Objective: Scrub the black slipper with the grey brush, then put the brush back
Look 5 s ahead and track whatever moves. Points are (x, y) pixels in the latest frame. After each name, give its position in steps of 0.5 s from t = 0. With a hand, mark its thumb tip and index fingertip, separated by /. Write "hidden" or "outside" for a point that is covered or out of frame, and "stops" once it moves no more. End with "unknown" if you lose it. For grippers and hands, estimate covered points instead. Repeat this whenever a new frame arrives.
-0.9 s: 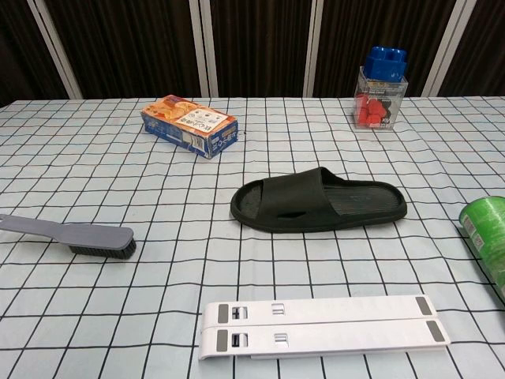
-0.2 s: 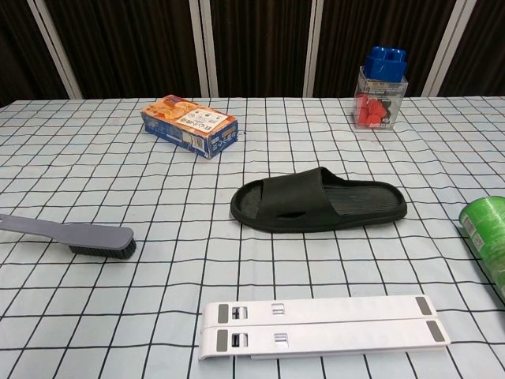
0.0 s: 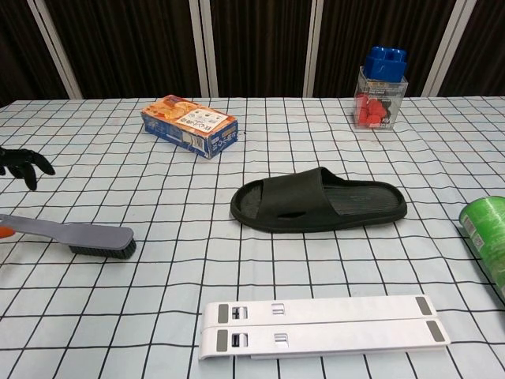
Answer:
grey brush: (73, 236) (73, 236) (73, 236) (77, 239) (80, 241) (80, 237) (96, 206) (130, 165) (164, 159) (203, 163) (250, 169)
black slipper: (317, 203) (317, 203) (317, 203) (317, 203) (317, 203) (317, 203) (317, 203) (316, 202) (311, 198) stops
left robot hand: (14, 231)/(53, 173) (63, 247)/(98, 203) (87, 251)/(118, 213) (96, 253)/(122, 221) (103, 254)/(124, 225) (105, 250)/(122, 221) (125, 216)/(140, 188) (162, 175)/(175, 149) (193, 167)/(204, 144) (231, 172)/(241, 149) (277, 176)/(286, 153)
right robot hand: outside outside outside outside outside outside (503, 221)/(453, 151) (432, 231)/(376, 167) (356, 237)/(317, 191) (328, 242)/(295, 202) (328, 247)/(294, 206)

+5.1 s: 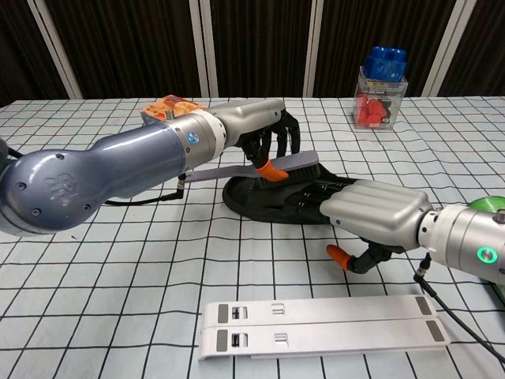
grey brush: (260, 169) (262, 168) (230, 176) (258, 166) (253, 168) (223, 170) (176, 176) (106, 215) (70, 254) (67, 265) (67, 265)
left robot hand: (287, 175)/(296, 153) (290, 174)/(298, 152) (256, 183)/(265, 160) (282, 170)/(290, 146) (279, 171)/(286, 148) (251, 175)/(259, 153) (204, 182)/(217, 159) (132, 224)/(153, 200) (90, 268)/(133, 223) (64, 263)/(136, 176) (34, 235)/(107, 130)
right robot hand: (327, 248)/(294, 207) (327, 252)/(291, 212) (325, 256)/(279, 216) (325, 254)/(277, 217) (323, 255)/(274, 218) (326, 255)/(281, 215) (368, 238)/(323, 188) (423, 215)/(366, 155) outside outside outside

